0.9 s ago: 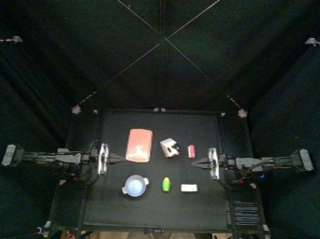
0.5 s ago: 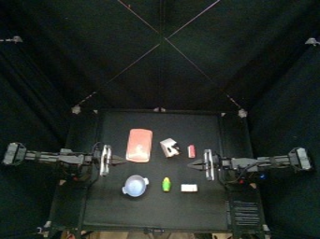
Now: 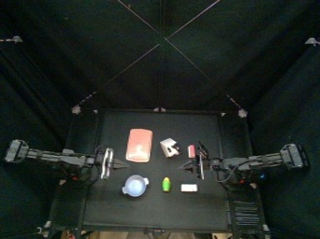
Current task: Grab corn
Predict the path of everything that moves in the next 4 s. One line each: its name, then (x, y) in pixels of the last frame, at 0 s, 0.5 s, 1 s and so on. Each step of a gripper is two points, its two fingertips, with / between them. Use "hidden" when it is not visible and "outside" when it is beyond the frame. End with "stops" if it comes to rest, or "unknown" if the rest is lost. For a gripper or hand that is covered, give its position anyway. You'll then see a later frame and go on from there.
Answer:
robot's right gripper: (183, 169)/(183, 169) (177, 173)/(177, 173) (177, 173)/(177, 173) (181, 170)/(181, 170) (181, 173)/(181, 173) (174, 182)/(174, 182) (167, 184)/(173, 178) (164, 186)/(171, 179) (164, 187)/(170, 180)

